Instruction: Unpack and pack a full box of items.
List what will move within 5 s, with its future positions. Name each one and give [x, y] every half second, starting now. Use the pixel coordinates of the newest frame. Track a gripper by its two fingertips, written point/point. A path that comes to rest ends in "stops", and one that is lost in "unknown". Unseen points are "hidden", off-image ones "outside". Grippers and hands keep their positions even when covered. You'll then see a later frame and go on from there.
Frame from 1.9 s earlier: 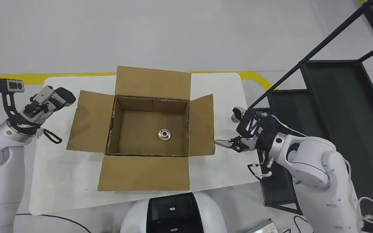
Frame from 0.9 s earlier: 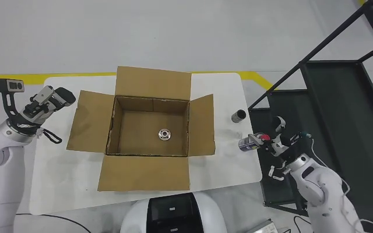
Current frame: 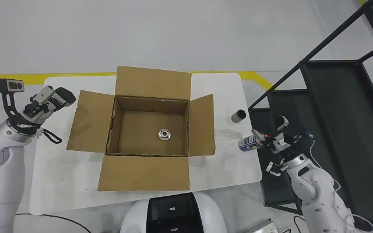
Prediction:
blue spray can with red cap: [254, 142] [254, 142] [254, 142] [254, 142] [255, 141] [241, 134] [224, 126] [206, 119] [202, 116] [189, 123] [154, 125]
robot's right gripper: [250, 132]/[278, 117] [259, 140]/[284, 131] [252, 146]/[276, 136] [245, 147]/[269, 136] [245, 142]/[263, 134] [255, 139]/[267, 132] [250, 133]/[263, 118] [202, 124]/[210, 109] [195, 120]/[203, 106] [181, 128]/[190, 113] [144, 127]/[155, 119]

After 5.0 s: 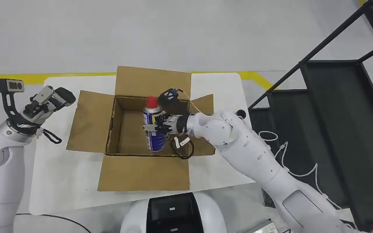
blue spray can with red cap: [154, 125] [154, 127] [149, 130] [143, 133] [143, 133] [149, 131] stops
robot's right gripper: [144, 127]/[155, 119] [144, 128]/[156, 123] [143, 131]/[158, 125] [134, 127]/[155, 114] [177, 129]/[184, 97] [223, 120]/[242, 105] [235, 116]/[261, 107] [236, 117]/[262, 110] [228, 117]/[253, 113] [226, 115]/[251, 112] [228, 115]/[246, 113]

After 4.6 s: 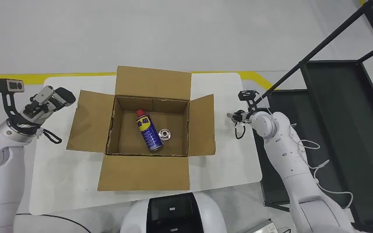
short metal pipe: [238, 116] [238, 116] [231, 104] [224, 93] [170, 119] [166, 121] stops
robot's right gripper: [226, 115]/[251, 113] [230, 114]/[243, 113] [235, 107]/[246, 105] [218, 94]/[232, 86] [164, 125]/[173, 112] [159, 127]/[168, 114] [159, 127]/[168, 114] [159, 127]/[168, 114] [159, 127]/[168, 114] [164, 128]/[172, 117] [161, 124]/[170, 114]

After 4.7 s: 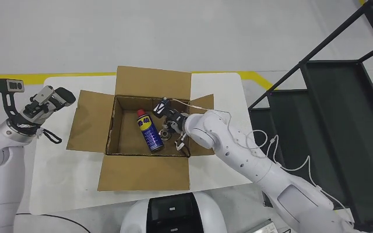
robot's left gripper: [72, 90]/[49, 89] [72, 90]/[49, 89] [72, 90]/[49, 89] [72, 90]/[49, 89] [72, 90]/[49, 89] [73, 92]/[51, 89] [75, 94]/[54, 91] [75, 94]/[54, 91] [62, 89]/[50, 90] [76, 104]/[87, 107] [92, 101]/[80, 101]
robot's right gripper: [163, 126]/[172, 116] [160, 123]/[169, 113] [160, 123]/[169, 114] [154, 129]/[173, 110] [139, 138]/[161, 111] [148, 141]/[165, 114] [150, 140]/[166, 113] [150, 140]/[166, 113] [152, 156]/[162, 128] [207, 122]/[211, 113] [207, 119]/[216, 119]

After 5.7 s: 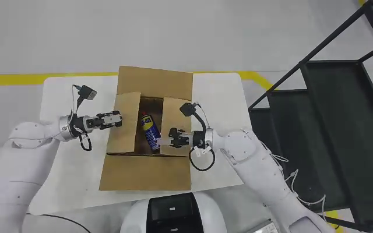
robot's left gripper: [124, 117]/[119, 118] [125, 120]/[123, 124] [103, 106]/[84, 107] [97, 102]/[76, 103] [92, 104]/[68, 106] [93, 96]/[78, 98] [95, 87]/[85, 82] [109, 78]/[108, 72] [119, 73]/[120, 66] [118, 75]/[106, 60] [118, 86]/[103, 69]
robot's right gripper: [156, 142]/[170, 135] [154, 142]/[169, 134] [190, 165]/[202, 159] [178, 192]/[181, 180] [172, 155]/[171, 148] [163, 154]/[167, 144] [161, 154]/[169, 143] [166, 153]/[171, 143] [167, 153]/[172, 143] [165, 155]/[171, 145] [163, 155]/[171, 145]

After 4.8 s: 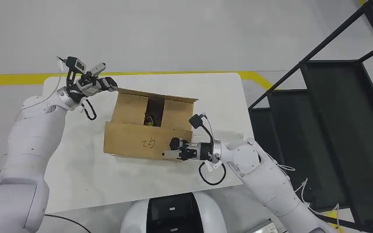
robot's left gripper: [118, 81]/[103, 64] [119, 94]/[105, 79] [122, 109]/[113, 96] [119, 117]/[116, 107] stops
robot's right gripper: [164, 155]/[171, 145] [162, 153]/[174, 143] [159, 147]/[176, 139] [160, 145]/[177, 136] [186, 146]/[199, 142] [186, 143]/[191, 148] [190, 131]/[191, 135] [195, 134]/[195, 131] [192, 133]/[197, 126] [180, 134]/[188, 125] [170, 131]/[180, 123]

